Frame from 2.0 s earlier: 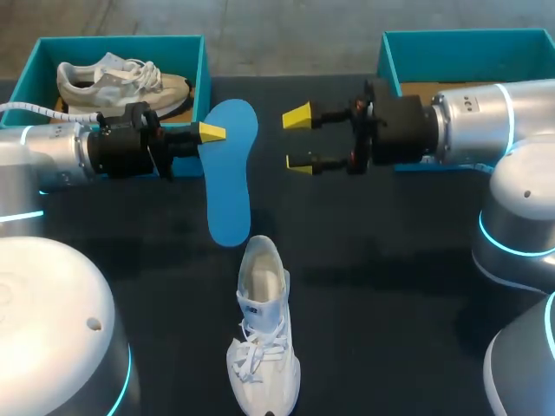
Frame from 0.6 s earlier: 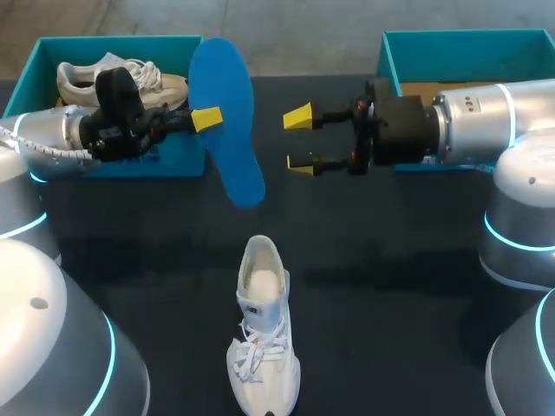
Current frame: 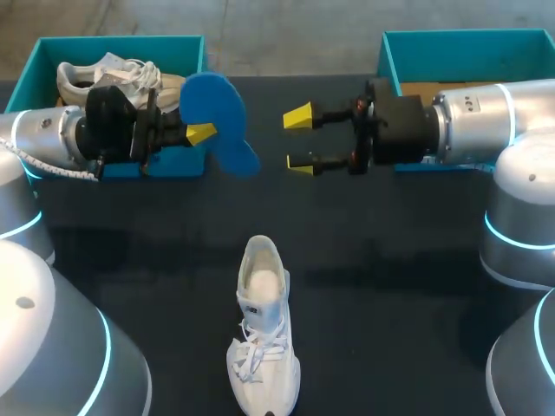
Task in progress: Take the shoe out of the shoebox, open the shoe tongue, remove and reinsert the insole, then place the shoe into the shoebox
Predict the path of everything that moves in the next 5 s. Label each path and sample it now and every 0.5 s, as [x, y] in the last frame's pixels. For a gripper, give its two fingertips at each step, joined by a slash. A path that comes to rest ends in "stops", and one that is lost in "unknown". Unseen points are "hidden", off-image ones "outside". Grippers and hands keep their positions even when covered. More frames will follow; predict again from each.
black and blue insole: [219, 120] [217, 127] [219, 132] [223, 135] [224, 140] [224, 145] stops
robot's left gripper: [214, 123]/[214, 126] [214, 126]/[214, 129] [216, 132]/[216, 135] [218, 139]/[219, 141] [220, 146]/[221, 148] [221, 151]/[221, 153] stops
robot's right gripper: [284, 125]/[287, 160] [283, 125]/[287, 161] [283, 125]/[287, 161] [283, 125]/[287, 161] [283, 125]/[287, 161] [283, 125]/[287, 160] [253, 134]/[265, 169] [230, 143]/[246, 177] [225, 144]/[241, 179] [219, 151]/[230, 169] [219, 156]/[226, 168]

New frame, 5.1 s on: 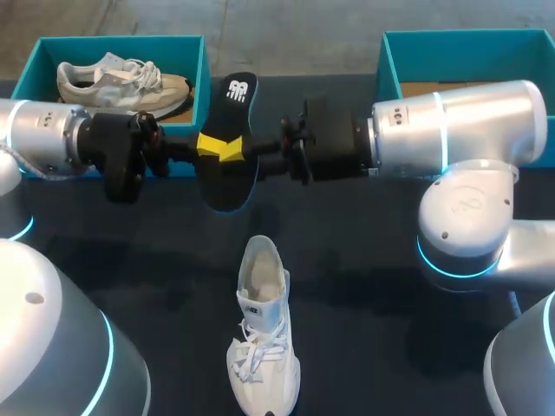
black and blue insole: [227, 146] [226, 146] [226, 148] [225, 149] [226, 150] [226, 151] [227, 146] [227, 142] [229, 144] [237, 153] [246, 161]
robot's left gripper: [225, 150]/[225, 152] [223, 151]/[224, 153] [223, 152]/[224, 154] [223, 154]/[223, 156] [219, 146]/[223, 162] [199, 146]/[202, 180] [177, 154]/[168, 190] [177, 153]/[166, 189] [189, 172]/[166, 213] [188, 188]/[163, 231] [203, 203]/[173, 244]
robot's right gripper: [220, 157]/[226, 168] [226, 160]/[231, 168] [227, 164]/[231, 170] [228, 167]/[229, 169] [228, 167]/[229, 169] [230, 171]/[231, 172] [232, 171]/[233, 172] [232, 169]/[233, 169] [233, 177]/[234, 177] [242, 186]/[243, 186] [255, 202]/[256, 201]

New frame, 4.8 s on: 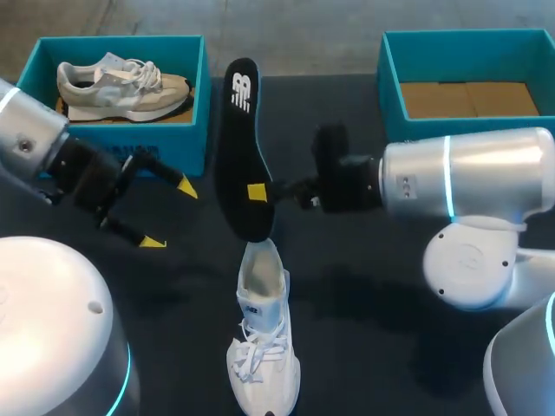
black and blue insole: [244, 156] [251, 169] [250, 171] [252, 179] [253, 183] [249, 185] [247, 188] [247, 192] [246, 195] [247, 199] [249, 202]
robot's left gripper: [195, 199]/[167, 242] [207, 199]/[176, 240] [210, 208]/[182, 251] [209, 221]/[186, 263] [215, 231]/[193, 271] [214, 233]/[192, 272] [214, 233]/[192, 272] [214, 233]/[192, 272] [214, 233]/[192, 272] [214, 233]/[192, 272] [217, 235]/[197, 275]
robot's right gripper: [250, 192]/[251, 192] [256, 205]/[258, 205] [255, 207]/[256, 206] [259, 216]/[260, 215] [260, 220]/[261, 219] [257, 222]/[257, 221] [255, 225]/[256, 224] [254, 229]/[255, 228] [253, 233]/[253, 232] [256, 237]/[256, 236] [257, 240]/[257, 239]

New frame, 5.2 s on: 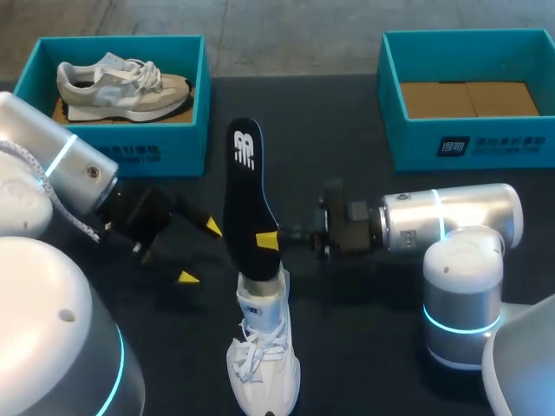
black and blue insole: [250, 204] [251, 207] [253, 208] [254, 208] [255, 207] [254, 206] [254, 209] [255, 213] [256, 217] [257, 221] [258, 227]
robot's left gripper: [217, 239]/[198, 280] [219, 247]/[201, 288] [222, 246]/[207, 287] stops
robot's right gripper: [257, 240]/[257, 240] [258, 244]/[258, 243] [260, 245]/[260, 244] [261, 244]/[262, 243] [261, 243]/[262, 242] [260, 242]/[260, 241] [260, 246]/[260, 245] [261, 252]/[261, 250] [262, 254]/[262, 253] [262, 257]/[263, 256] [263, 262]/[263, 261]

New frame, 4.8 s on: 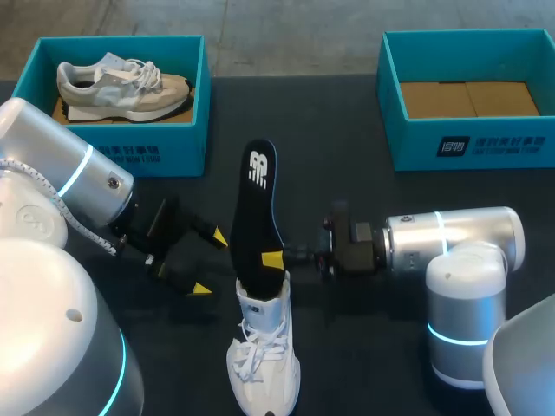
black and blue insole: [258, 224] [258, 230] [259, 235] [261, 241] [262, 245] [260, 247] [257, 246] [255, 245] stops
robot's right gripper: [263, 260]/[263, 259] [263, 266]/[263, 265] [263, 271]/[263, 270] [262, 279]/[263, 278] [264, 284]/[264, 283] [264, 287]/[264, 286] [261, 285]/[261, 285] [259, 283]/[259, 282] [257, 281]/[258, 279] [257, 279]/[257, 274] [254, 278]/[255, 271]

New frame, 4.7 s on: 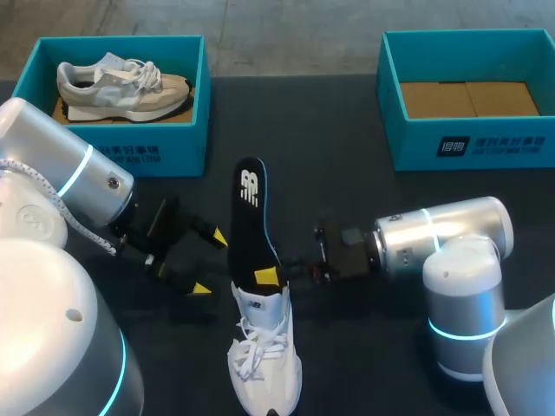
black and blue insole: [254, 242] [255, 241] [256, 241] [257, 241] [256, 240] [256, 241] [255, 241] [256, 245] [256, 252] [256, 261] [255, 272]
robot's right gripper: [256, 279]/[256, 273] [253, 276]/[254, 269] [248, 270]/[250, 263] [246, 261]/[248, 254] [244, 255]/[245, 250] [243, 252]/[244, 251] [243, 252]/[243, 251] [245, 258]/[246, 258] [246, 263]/[246, 262] [246, 273]/[246, 272] [246, 285]/[246, 284]

